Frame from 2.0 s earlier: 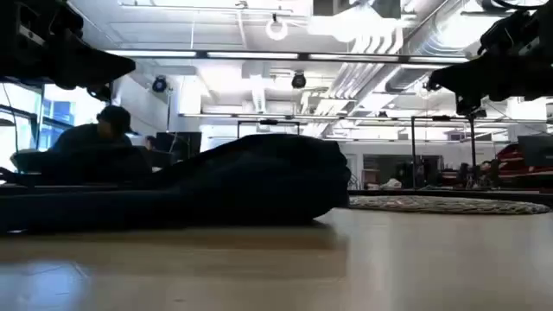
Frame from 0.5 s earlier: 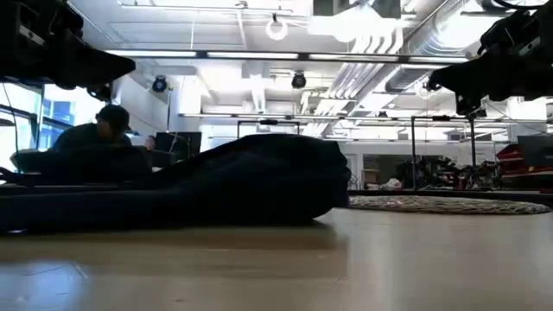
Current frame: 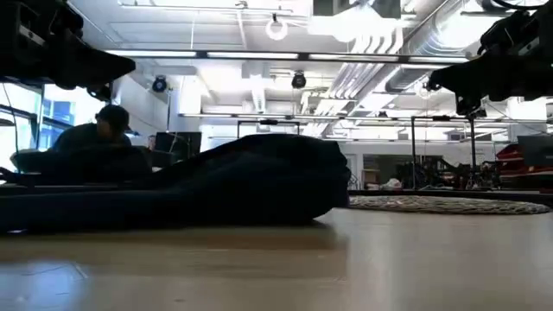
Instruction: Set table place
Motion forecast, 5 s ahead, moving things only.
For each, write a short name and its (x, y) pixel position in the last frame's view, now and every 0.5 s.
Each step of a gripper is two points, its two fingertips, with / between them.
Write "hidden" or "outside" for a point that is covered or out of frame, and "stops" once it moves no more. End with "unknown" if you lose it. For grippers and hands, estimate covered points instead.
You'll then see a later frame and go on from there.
dark blue cloth napkin: (203, 188) (203, 188) (203, 188) (203, 188) (203, 188) (203, 188) (203, 188) (203, 188) (210, 192) (237, 187) (245, 140)
left gripper: (135, 63)/(134, 68) (135, 63)/(134, 68) (135, 61)/(134, 67) (137, 53)/(136, 59) (155, 55)/(155, 62) (185, 63)/(187, 74) (215, 70)/(218, 86) (226, 122)/(225, 130) (235, 168)/(231, 173) (252, 155)/(248, 159) outside
right gripper: (431, 73)/(432, 79) (431, 73)/(432, 79) (431, 72)/(432, 77) (431, 62)/(432, 68) (414, 48)/(414, 55) (386, 31)/(384, 41) (358, 14)/(354, 27) (352, 6)/(347, 19) (346, 18)/(339, 33) (349, 26)/(340, 42) (328, 13)/(324, 26)

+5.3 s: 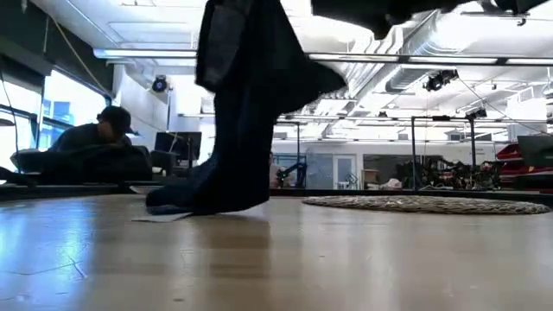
dark blue cloth napkin: (246, 105) (251, 112) (241, 115) (235, 115) (226, 112) (219, 109) (227, 96) (228, 96) (227, 97) (225, 97) (242, 96)
right gripper: (311, 2)/(311, 13) (281, 24)/(278, 36) (270, 40)/(269, 54) (264, 45)/(264, 62) (246, 41)/(246, 56) (239, 11)/(239, 20) (238, 4)/(238, 11) (241, 11)/(241, 17) outside outside outside

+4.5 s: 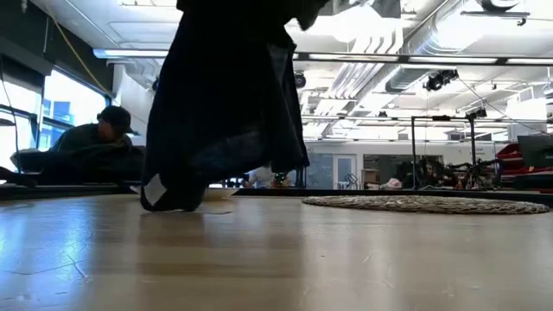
dark blue cloth napkin: (225, 97) (242, 96) (259, 95) (270, 95) (276, 85) (257, 82) (190, 105) (177, 218) (203, 216) (264, 246) (264, 246)
left gripper: outside outside outside outside outside outside outside outside (4, 130)/(13, 125) outside (149, 206)/(157, 202)
right gripper: outside outside outside outside outside outside outside (439, 128)/(456, 143) (480, 252)/(494, 256) outside (377, 192)/(385, 195)

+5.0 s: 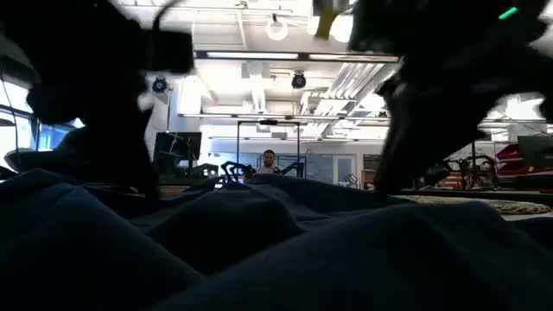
dark blue cloth napkin: (264, 246) (271, 246) (276, 247) (273, 250) (276, 249) (276, 249) (276, 249) (273, 247) (270, 247) stops
round woven placemat: (426, 205) hidden hidden hidden hidden (421, 183) hidden (426, 205) stops
left gripper: (149, 206)/(157, 202) (162, 183)/(170, 178) (154, 173)/(162, 168) (88, 198)/(102, 194) (119, 163)/(127, 159) (118, 164)/(126, 159) (103, 169)/(111, 162) (83, 175)/(93, 168) (83, 177)/(92, 171) (81, 178)/(90, 172) (59, 181)/(71, 175)
right gripper: (377, 192)/(385, 195) (364, 179)/(371, 182) (367, 175)/(374, 177) (405, 197)/(413, 197) (371, 193)/(378, 193) (379, 186)/(385, 186) (368, 173)/(374, 174) (295, 177)/(303, 179) (278, 184)/(286, 185) stops

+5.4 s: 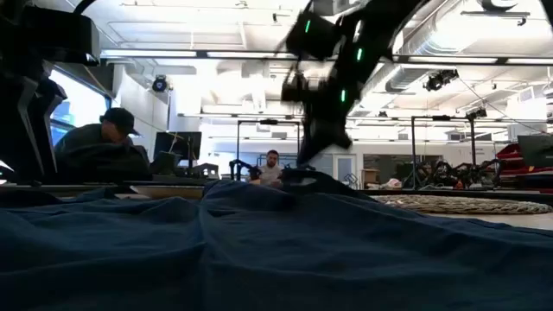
dark blue cloth napkin: (268, 249) (268, 250) (268, 250) (268, 250) (260, 246) (252, 243) (251, 242) (251, 242) (242, 235) (232, 227) (222, 219)
left gripper: (41, 185)/(57, 179) (60, 158)/(69, 154) (79, 118)/(86, 115) (84, 117)/(91, 114) (70, 149)/(81, 145) (56, 180)/(71, 175) (67, 192)/(83, 188) (83, 199)/(100, 197) (86, 185)/(100, 183) (85, 165)/(96, 164) (85, 145)/(92, 145)
right gripper: (297, 165)/(302, 164) (297, 160)/(302, 161) (297, 196)/(303, 197) (293, 197)/(299, 198) (296, 173)/(302, 175) (299, 150)/(305, 151) (301, 147)/(307, 148) (302, 148)/(308, 149) (304, 145)/(310, 146) (306, 141)/(312, 142) (307, 137)/(313, 138)

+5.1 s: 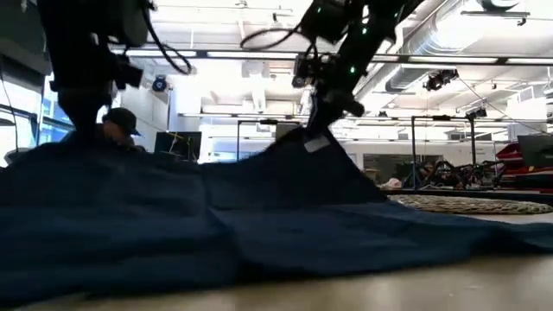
dark blue cloth napkin: (220, 218) (224, 187) (229, 164) (228, 162) (233, 197) (247, 206) (247, 230) (246, 236) (246, 237) (244, 232) (242, 228)
left gripper: (85, 141)/(91, 141) (98, 102)/(105, 100) outside outside outside outside (41, 134)/(54, 128) (50, 165)/(63, 157) (52, 171)/(65, 163) stops
right gripper: (308, 136)/(314, 137) (339, 105)/(346, 106) (409, 73)/(417, 74) (473, 80)/(483, 81) (523, 147)/(536, 147) (529, 194)/(542, 192) (446, 161)/(480, 167) (413, 189)/(429, 191) (409, 208)/(421, 208) (398, 166)/(407, 166) (387, 122)/(394, 122)

